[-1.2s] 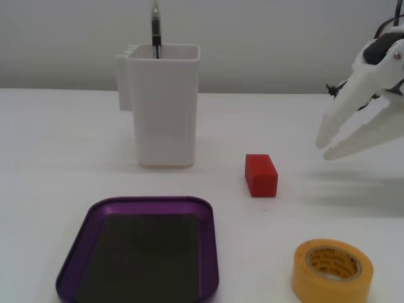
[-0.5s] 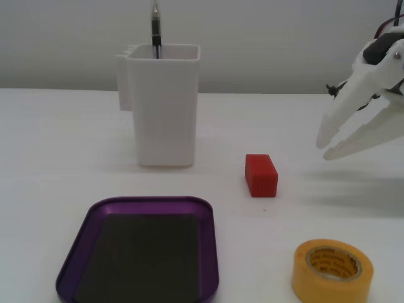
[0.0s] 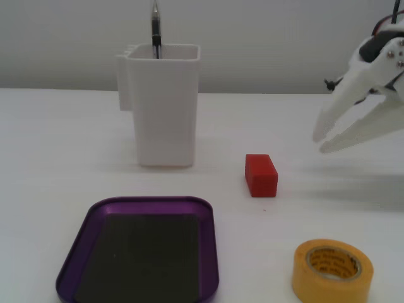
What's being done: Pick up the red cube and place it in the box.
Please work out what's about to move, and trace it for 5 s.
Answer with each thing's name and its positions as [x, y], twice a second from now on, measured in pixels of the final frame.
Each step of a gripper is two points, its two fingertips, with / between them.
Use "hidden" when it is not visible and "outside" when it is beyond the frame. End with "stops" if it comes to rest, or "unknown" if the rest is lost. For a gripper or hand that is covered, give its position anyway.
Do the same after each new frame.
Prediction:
red cube: [261, 175] [261, 175] [261, 175] [262, 175] [269, 175] [269, 118] [236, 135] [185, 203] [156, 237] [157, 241] [158, 246]
gripper: [317, 127]/[317, 127] [266, 108]/[265, 107] [260, 158]/[231, 154] [272, 178]/[243, 175] [261, 174]/[254, 173] [254, 109]/[246, 106] [237, 120]/[230, 115] [166, 195]/[157, 192] [169, 235]/[156, 234] [158, 163]/[131, 156] [207, 55]/[179, 41]

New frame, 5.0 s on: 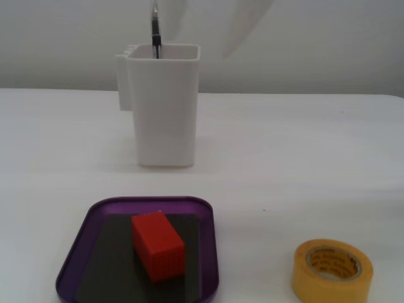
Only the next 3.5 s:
gripper: [207, 55]/[179, 41] [298, 74]/[278, 65] [347, 129]/[330, 118] [330, 135]/[316, 121] [348, 174]/[336, 167] [357, 180]/[357, 180] stops

